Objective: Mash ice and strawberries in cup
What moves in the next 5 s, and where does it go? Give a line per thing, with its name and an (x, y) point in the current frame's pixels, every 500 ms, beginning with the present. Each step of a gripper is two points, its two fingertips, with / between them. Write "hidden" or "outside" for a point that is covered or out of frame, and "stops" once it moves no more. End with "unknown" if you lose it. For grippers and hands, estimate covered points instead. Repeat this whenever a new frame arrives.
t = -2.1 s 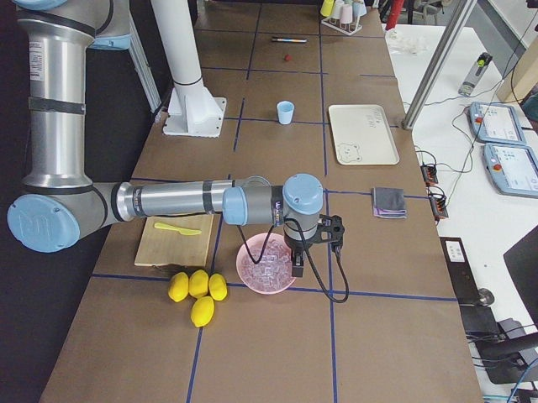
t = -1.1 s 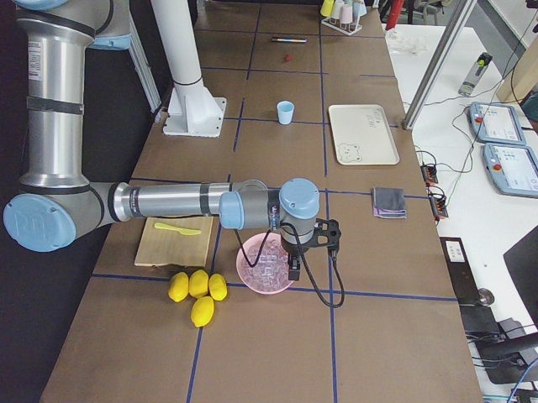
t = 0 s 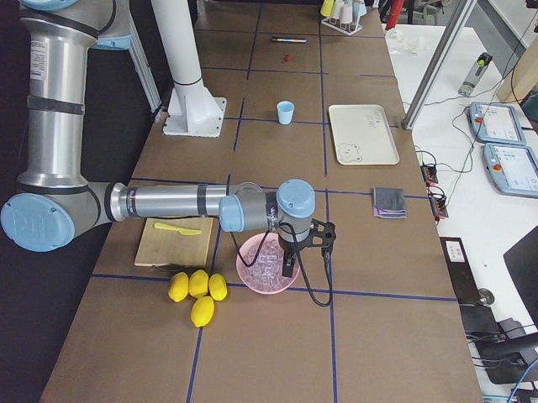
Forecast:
robot's right gripper: (294, 244)/(289, 271) (286, 254)/(271, 277) (274, 267)/(254, 284) (277, 274)/(256, 289) (281, 267)/(260, 280) (280, 266)/(259, 279) (278, 265)/(258, 278) (276, 267)/(261, 276) (273, 268)/(265, 273) (274, 267)/(266, 272) (278, 264)/(270, 269)

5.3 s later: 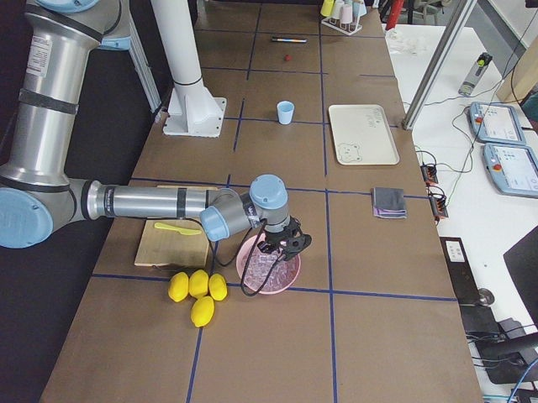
robot's right gripper: (286, 244)/(278, 250) (301, 183)/(295, 189) (297, 126)/(293, 132) (292, 101)/(288, 107) (291, 96)/(287, 101) (289, 97)/(285, 104) (295, 97)/(289, 106) (307, 125)/(301, 138) (287, 177)/(285, 194) (270, 223)/(270, 243) (267, 238)/(267, 261)

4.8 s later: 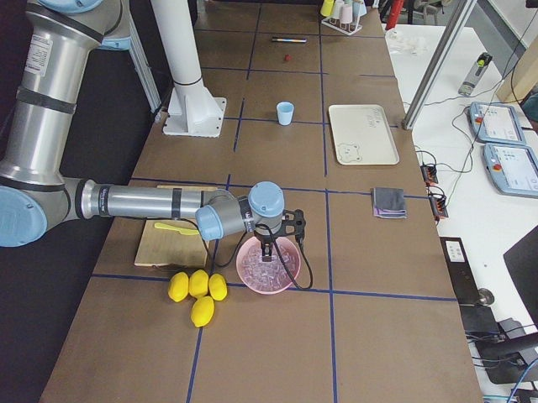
robot's right gripper: (267, 233)/(267, 255) (267, 240)/(267, 264) (265, 244)/(263, 268) (261, 245)/(260, 268) (262, 250)/(261, 265) (261, 257)/(261, 263) (267, 234)/(267, 240) (283, 167)/(282, 172) (292, 103)/(290, 107) (289, 91)/(287, 95) (285, 97)/(283, 101)

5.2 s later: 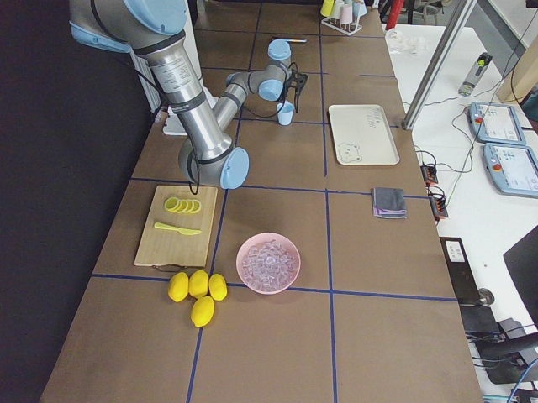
robot's right gripper: (285, 97)/(282, 102) (292, 95)/(286, 106) (310, 126)/(302, 141) (289, 195)/(283, 217) (276, 235)/(272, 259) (280, 243)/(275, 267) (277, 246)/(272, 269) (274, 248)/(270, 269) (272, 257)/(270, 266) (274, 250)/(273, 256) (291, 194)/(290, 200)

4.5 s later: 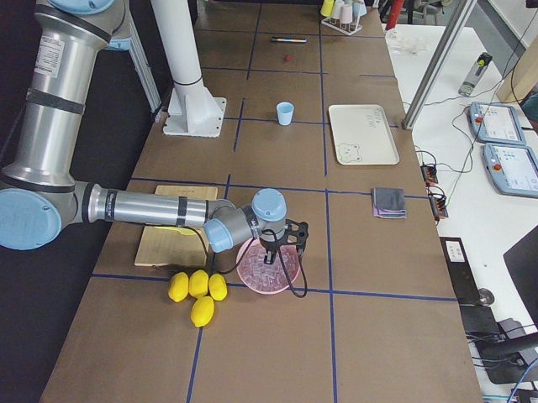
robot's left gripper: outside outside outside outside outside outside (299, 12)/(297, 17) (297, 33)/(297, 40) (291, 48)/(291, 57) (287, 53)/(287, 62) (287, 55)/(287, 62)
robot's right gripper: (274, 250)/(273, 256) (292, 194)/(290, 200) (297, 128)/(295, 132) (292, 102)/(290, 106) (289, 101)/(287, 105) (291, 97)/(283, 109) (308, 91)/(296, 108) (320, 127)/(310, 148) (322, 149)/(314, 173) stops

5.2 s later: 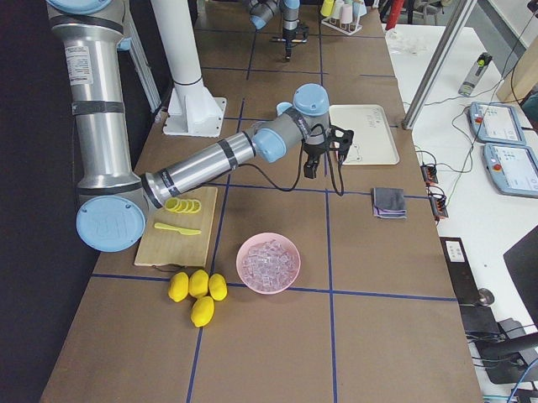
small red strawberry: (288, 58) (289, 58) (289, 68) (287, 84) hidden hidden hidden hidden hidden hidden hidden
robot's left gripper: (288, 55)/(288, 61) (289, 57)/(289, 60) (296, 61)/(296, 63) (285, 81)/(286, 82) (288, 98)/(289, 99) (289, 98)/(290, 100) (292, 87)/(294, 91) (296, 55)/(295, 62) (300, 28)/(297, 37) (304, 34)/(302, 41) (301, 37)/(300, 44)
robot's right gripper: (322, 152)/(313, 176) (321, 153)/(313, 176) (319, 158)/(311, 182) (319, 168)/(312, 193) stops

